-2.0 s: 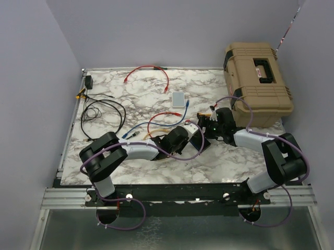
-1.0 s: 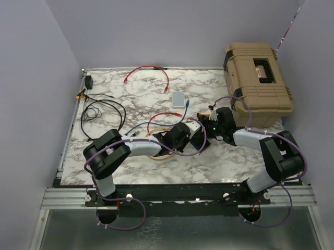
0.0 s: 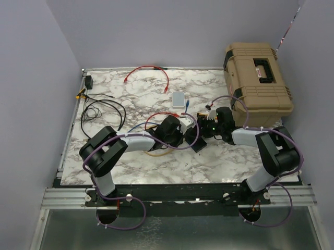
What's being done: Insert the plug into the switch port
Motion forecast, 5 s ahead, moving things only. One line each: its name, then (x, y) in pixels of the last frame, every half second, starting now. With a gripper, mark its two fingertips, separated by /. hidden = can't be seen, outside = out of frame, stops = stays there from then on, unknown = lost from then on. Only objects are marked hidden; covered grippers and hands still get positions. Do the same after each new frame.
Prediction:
robot's left gripper: (182, 141)/(183, 142) (180, 141)/(181, 142) (179, 141)/(179, 142) (179, 141)/(180, 141) (185, 140)/(186, 141) (185, 128)/(191, 133) (174, 105)/(185, 110) (185, 107)/(190, 110) (184, 109)/(188, 110) (185, 110)/(185, 110) (183, 110)/(183, 110)
robot's right gripper: (188, 134)/(196, 134) (185, 135)/(193, 133) (182, 135)/(189, 133) (181, 135)/(188, 132) (187, 133)/(196, 132) (191, 131)/(204, 132) (198, 128)/(212, 130) (201, 128)/(216, 131) stops

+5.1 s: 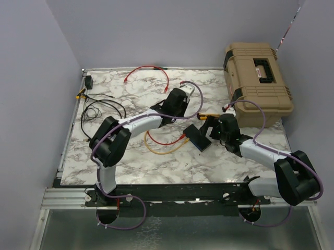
blue ethernet cable: hidden (148, 128) (147, 136) (146, 145) (146, 153) (146, 152) (147, 152) (148, 151) (151, 151) hidden hidden
robot's left gripper: (183, 109)/(183, 109) (174, 123)/(174, 123) (181, 151)/(181, 151) (181, 162)/(182, 162) (182, 159)/(187, 163) (185, 156)/(188, 158) (187, 156)/(187, 156) (185, 150)/(185, 150) (187, 148)/(187, 148) stops
robot's right gripper: (201, 128)/(216, 131) (199, 127)/(214, 130) (198, 128)/(213, 130) (197, 130)/(212, 132) (196, 131)/(211, 133) (196, 131)/(210, 133) (194, 133)/(208, 135) (191, 134)/(205, 135) (190, 134)/(203, 136) stops

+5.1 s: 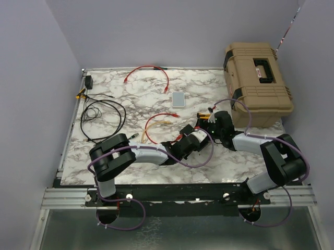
yellow ethernet cable: (163, 137) (159, 137) (159, 133) (158, 129) (159, 134) (159, 136) (159, 138) (159, 139) (160, 139) (160, 138) (160, 136)
red ethernet cable: (163, 129) (159, 129) (160, 125) (161, 121) (159, 127) (159, 128) (158, 130) (158, 132) (159, 132) (159, 130) (160, 128)
robot's left gripper: (186, 147)/(186, 147) (182, 145)/(182, 145) (180, 143)/(180, 143) (178, 140)/(178, 140) (181, 146)/(181, 146) (182, 146)/(182, 146) (182, 147)/(182, 147) (184, 145)/(184, 145) stops
robot's right gripper: (188, 134)/(199, 135) (187, 135)/(195, 134) (187, 134)/(193, 134) (186, 135)/(192, 134) (186, 136)/(195, 135) (187, 134)/(194, 133) stops

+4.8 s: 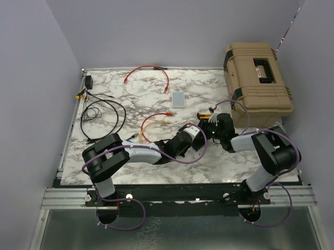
yellow ethernet cable: (160, 136) (160, 135) (160, 135) (162, 133) (165, 131) stops
red ethernet cable: (160, 128) (160, 127) (160, 127) (162, 125) (165, 123) stops
blue ethernet cable: (152, 148) (152, 147) (152, 147) (155, 146) (159, 145) stops
red ethernet cable: (148, 76) (148, 76) (148, 76) (148, 76) (148, 76) (148, 76) (148, 76) (146, 78) (144, 80) (145, 83) (143, 92)
robot's left gripper: (185, 144)/(185, 144) (185, 142)/(185, 142) (184, 143)/(184, 143) (187, 136)/(189, 137) (172, 115)/(184, 121) (150, 90)/(165, 91) (162, 84)/(171, 85) (161, 87)/(168, 87) (163, 90)/(164, 90) (157, 82)/(158, 82) (158, 93)/(160, 93)
robot's right gripper: (189, 133)/(194, 133) (188, 132)/(193, 132) (187, 132)/(194, 132) (191, 131)/(204, 133) (201, 124)/(217, 127) (202, 125)/(217, 128) (202, 125)/(217, 128) (202, 124)/(217, 127) stops

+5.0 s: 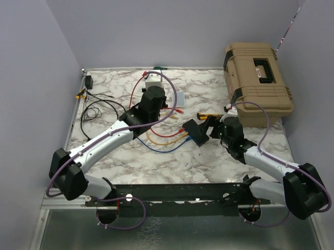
blue ethernet cable: (161, 144) (157, 144) (153, 144) (159, 144) stops
red ethernet cable: (143, 92) (146, 107) (156, 118) (159, 119) (160, 120) (160, 120) (159, 120) (159, 118) (158, 114) (164, 114) (164, 118)
robot's left gripper: (158, 93)/(160, 93) (168, 114)/(169, 114) (180, 127)/(182, 128) (176, 118)/(186, 119) (148, 112)/(167, 113) (132, 118)/(152, 121) (120, 122)/(140, 123) (116, 122)/(136, 123) (117, 123)/(137, 124) (126, 128)/(145, 128) (130, 128)/(148, 128)
robot's right gripper: (199, 125)/(214, 127) (199, 125)/(213, 127) (199, 125)/(213, 127) (198, 126)/(213, 127) (190, 128)/(204, 128) (178, 139)/(190, 138) (179, 138)/(186, 138) (180, 139)/(182, 139) (181, 128)/(182, 128) (188, 118)/(188, 118) (189, 120)/(189, 119)

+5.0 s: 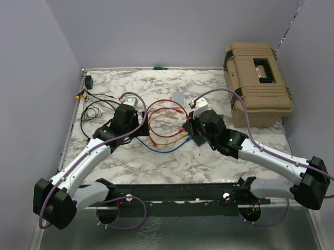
blue ethernet cable: (160, 144) (160, 144) (160, 144) (158, 144) (152, 143) stops
red ethernet cable: (164, 118) (147, 130) (142, 157) (146, 163) (145, 165) (145, 166) (146, 167) (146, 168) stops
robot's left gripper: (130, 128)/(148, 128) (118, 113)/(138, 114) (123, 115)/(143, 119) (145, 129)/(159, 139) (160, 135)/(166, 153) (171, 142)/(172, 153) (172, 147)/(173, 154) (173, 148)/(174, 153) (172, 144)/(172, 151) (173, 149)/(173, 150) (176, 141)/(176, 141)
robot's right gripper: (189, 120)/(189, 119) (184, 119)/(184, 119) (177, 152)/(177, 152) (178, 152)/(178, 152) (176, 152)/(176, 152) (176, 153)/(176, 152) (176, 153)/(176, 153) (177, 154)/(177, 154) (176, 153)/(176, 153) (177, 153)/(177, 153) (179, 144)/(187, 136)

